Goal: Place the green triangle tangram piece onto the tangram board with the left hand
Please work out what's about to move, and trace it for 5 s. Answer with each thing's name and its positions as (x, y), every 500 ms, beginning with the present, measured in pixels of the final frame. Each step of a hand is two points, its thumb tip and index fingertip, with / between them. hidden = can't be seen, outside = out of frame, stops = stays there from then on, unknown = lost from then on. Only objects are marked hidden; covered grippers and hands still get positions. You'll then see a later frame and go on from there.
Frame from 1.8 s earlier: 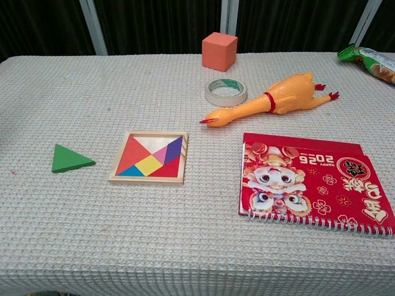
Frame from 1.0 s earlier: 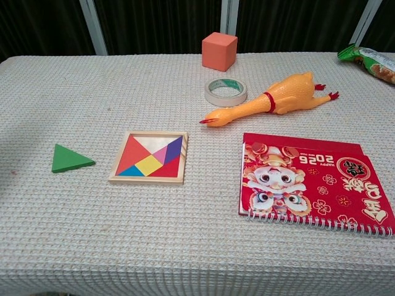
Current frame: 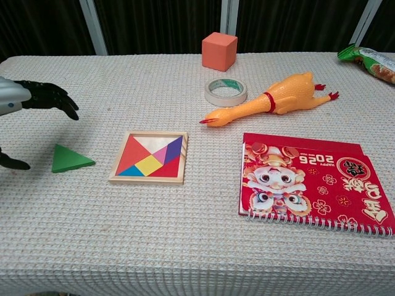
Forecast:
green triangle tangram piece: (69, 159) (69, 159) (69, 159) (69, 159) (70, 158) (71, 158) (71, 158) (71, 158) (71, 150) (75, 136) (97, 132)
left robot hand: (30, 167)/(78, 119) (39, 175)/(86, 130) (48, 173)/(91, 131) (51, 172)/(91, 132) (53, 171)/(88, 137) (52, 172)/(83, 142) (53, 171)/(79, 147) (54, 171)/(77, 150) (55, 163)/(76, 141) (60, 149)/(79, 127) (86, 145)/(99, 123)

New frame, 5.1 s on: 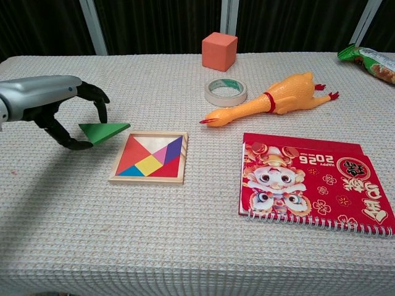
green triangle tangram piece: (102, 132) (127, 138) (142, 142) (148, 140) (154, 140) stops
left robot hand: (93, 145)/(104, 123) (119, 150)/(128, 128) (135, 154)/(143, 133) (141, 152)/(149, 131) (149, 151)/(154, 131) (147, 152)/(152, 132) (147, 153)/(152, 133) (150, 153)/(155, 133) (149, 153)/(155, 131) (141, 152)/(151, 114) (144, 138)/(152, 98)

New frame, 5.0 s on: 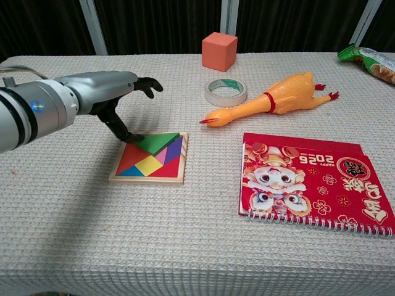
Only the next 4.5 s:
left robot hand: (144, 138)/(152, 98) (133, 142)/(139, 104) (138, 142)/(146, 105) (141, 140)/(148, 103) (150, 141)/(160, 94) (168, 144)/(178, 91) (175, 147)/(183, 94) (172, 146)/(178, 94) (165, 141)/(170, 90) (123, 115)/(132, 56)

